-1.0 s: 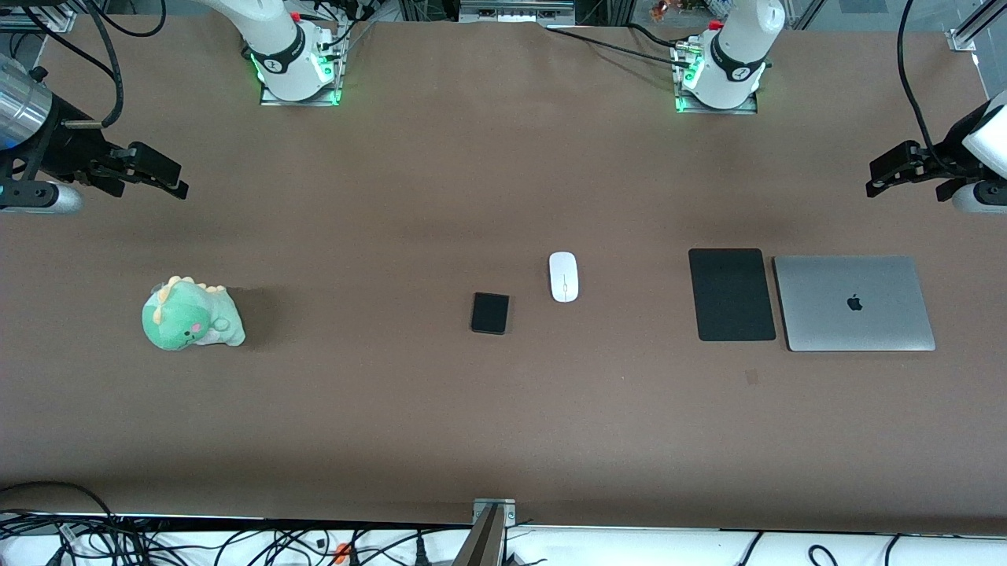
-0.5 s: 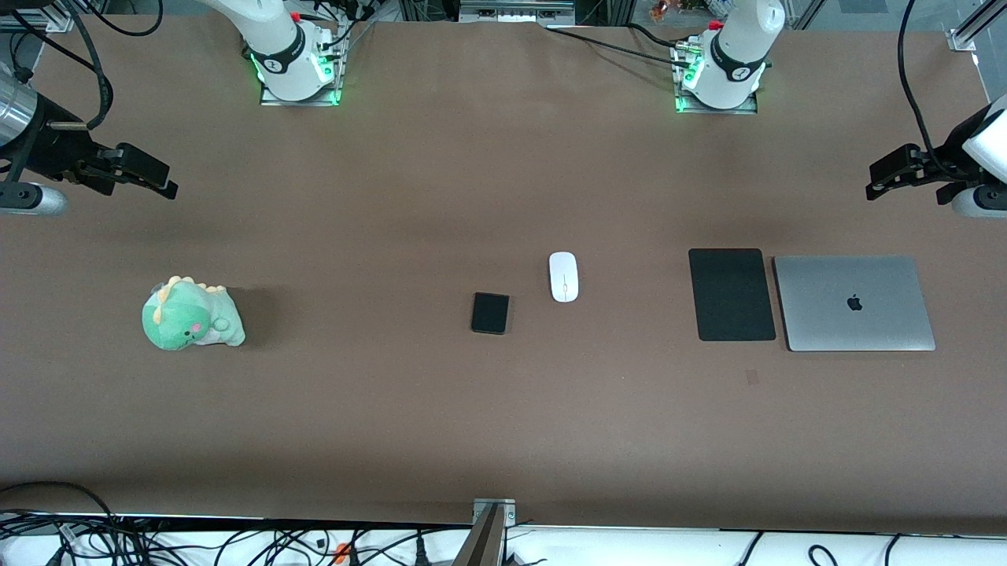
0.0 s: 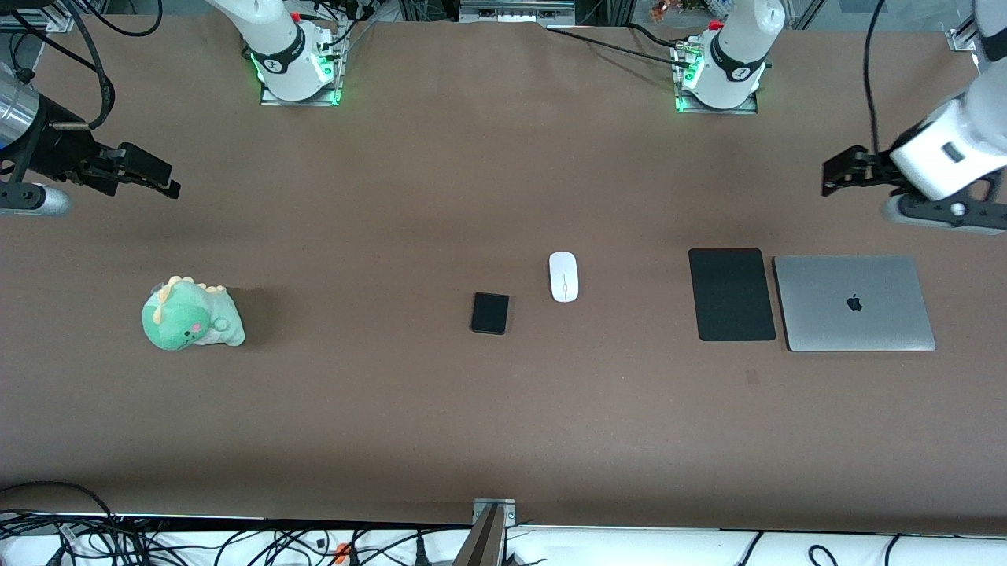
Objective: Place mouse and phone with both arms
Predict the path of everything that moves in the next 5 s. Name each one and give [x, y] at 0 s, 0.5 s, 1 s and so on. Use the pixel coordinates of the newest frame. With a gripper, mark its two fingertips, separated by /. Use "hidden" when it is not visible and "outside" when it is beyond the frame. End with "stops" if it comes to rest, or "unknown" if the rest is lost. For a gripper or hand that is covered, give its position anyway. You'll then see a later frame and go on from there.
white computer mouse: [563, 277] [563, 277] [563, 277] hidden hidden hidden [735, 283] stops
robot's left gripper: [826, 188]/[889, 197] [701, 221]/[755, 229] [588, 263]/[635, 260] [548, 281]/[590, 279] [543, 279]/[581, 277] [568, 283]/[594, 281] [691, 288]/[721, 290] [727, 288]/[754, 291] [716, 286]/[745, 289] [740, 276]/[786, 280] [804, 232]/[863, 239]
robot's right gripper: [118, 190]/[175, 193] [121, 191]/[178, 194] [127, 197]/[184, 199] [127, 197]/[184, 200] [132, 197]/[188, 199] [154, 201]/[211, 201] [228, 234]/[281, 237] [392, 283]/[436, 295] [449, 305]/[490, 317] [461, 309]/[501, 319] [469, 309]/[507, 319]

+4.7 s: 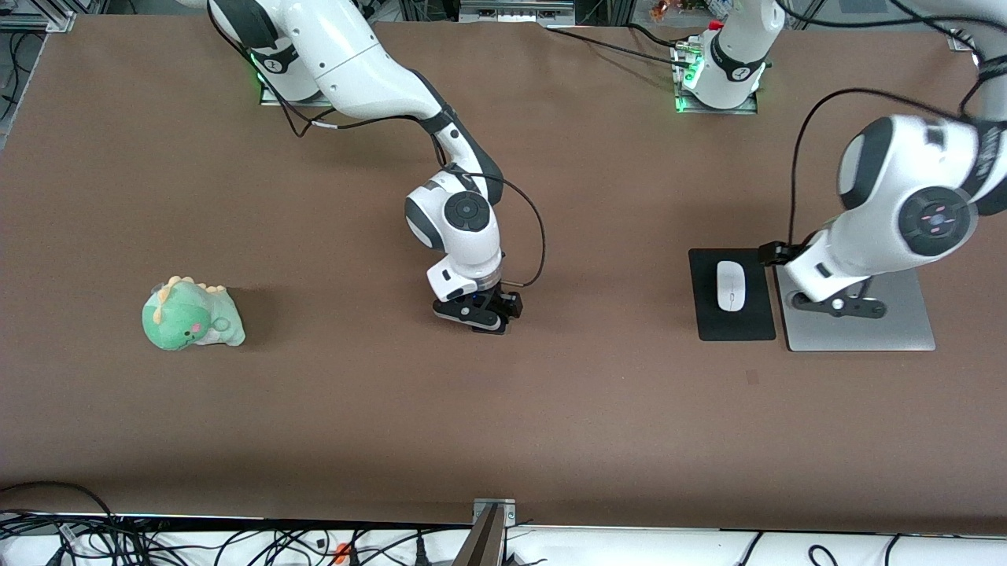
small black phone: [491, 313] [491, 314] [456, 324] [399, 338] [338, 345] [308, 346] stops
robot's left gripper: [769, 260]/[822, 265] [827, 202]/[889, 213] [887, 209]/[956, 214] [873, 192]/[942, 196] stops
robot's right gripper: [467, 310]/[505, 319] [469, 310]/[505, 320] [454, 323]/[487, 332] [374, 336]/[412, 341] [287, 350]/[325, 351] [291, 347]/[326, 348] [279, 347]/[320, 348] [270, 351]/[313, 353] [226, 329]/[276, 333] [136, 224]/[192, 230] [126, 206]/[183, 208]

